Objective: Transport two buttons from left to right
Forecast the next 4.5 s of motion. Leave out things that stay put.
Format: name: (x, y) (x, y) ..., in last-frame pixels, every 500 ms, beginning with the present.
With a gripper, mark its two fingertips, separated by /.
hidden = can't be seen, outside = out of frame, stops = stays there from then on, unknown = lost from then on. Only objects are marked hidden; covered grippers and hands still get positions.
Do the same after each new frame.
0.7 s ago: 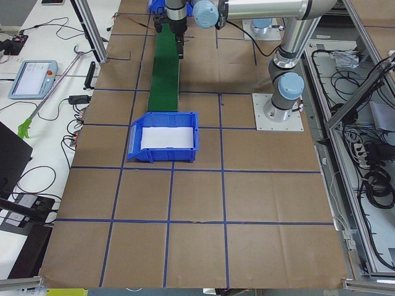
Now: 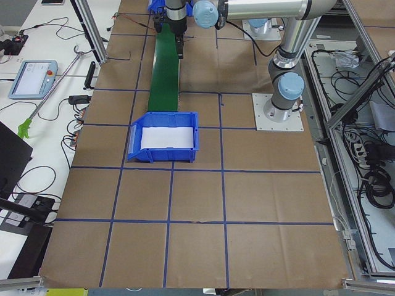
robot's right gripper: outside outside (166, 0)/outside (167, 1)/outside outside outside outside outside outside outside

